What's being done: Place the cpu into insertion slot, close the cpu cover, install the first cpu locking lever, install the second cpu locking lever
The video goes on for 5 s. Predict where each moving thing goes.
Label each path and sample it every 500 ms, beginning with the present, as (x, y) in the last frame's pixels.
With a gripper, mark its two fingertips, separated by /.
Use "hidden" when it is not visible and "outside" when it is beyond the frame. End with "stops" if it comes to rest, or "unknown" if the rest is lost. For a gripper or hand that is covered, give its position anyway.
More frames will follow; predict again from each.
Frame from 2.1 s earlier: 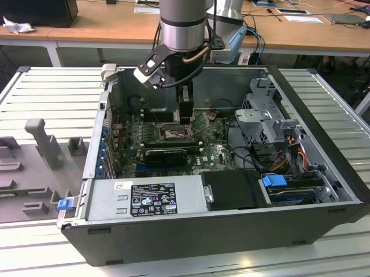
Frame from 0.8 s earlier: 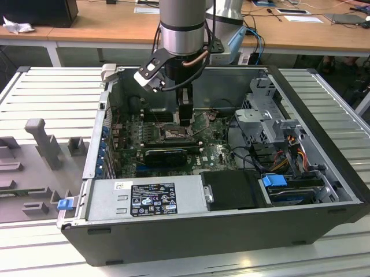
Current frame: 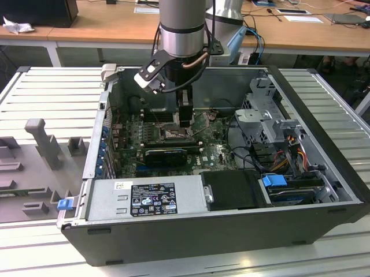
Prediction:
square silver CPU: (184, 119) (184, 120) (183, 121) (181, 125) (178, 128) (177, 128) (175, 129) stops
gripper: (185, 127)/(183, 115) (184, 127)/(183, 115) (184, 129)/(183, 116) (183, 130)/(182, 118) (178, 134)/(177, 122) (176, 135)/(175, 123) (175, 136)/(174, 125) stops

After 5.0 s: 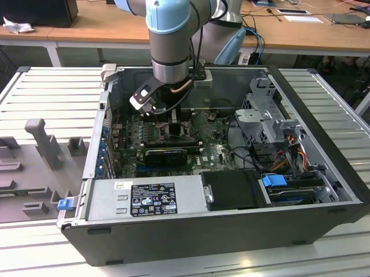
gripper: (175, 138)/(174, 127) (175, 139)/(174, 126) (175, 138)/(174, 124) (175, 136)/(174, 122) (175, 133)/(174, 124) (175, 129)/(175, 126) (175, 128)/(175, 125) (175, 127)/(175, 124) stops

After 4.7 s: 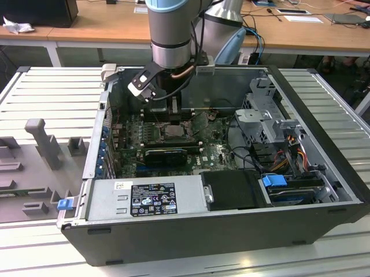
gripper: (175, 125)/(175, 122) (175, 125)/(175, 121) (175, 124)/(175, 120) (175, 123)/(175, 120) (175, 122)/(175, 119) (177, 122)/(177, 119) (179, 121)/(179, 118) (179, 118)/(179, 115) (183, 118)/(183, 115) stops

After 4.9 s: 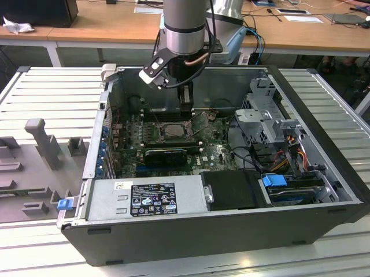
gripper: (185, 117)/(185, 114) (186, 117)/(186, 114) (187, 116)/(187, 113) (188, 115)/(188, 112) (190, 115)/(189, 112) (192, 115)/(192, 112) (196, 115)/(196, 112) (202, 115)/(202, 112) (205, 115)/(204, 112) (207, 115)/(206, 112) (210, 116)/(210, 113)

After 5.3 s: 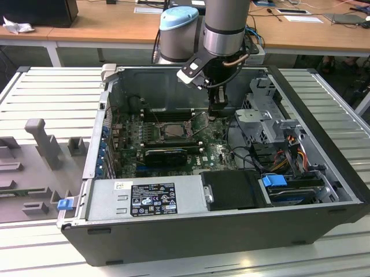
gripper: (213, 117)/(213, 114) (215, 119)/(214, 116) (217, 119)/(216, 116) (213, 121)/(213, 118) (209, 121)/(208, 118) (207, 121)/(207, 118) (206, 122)/(205, 118) stops

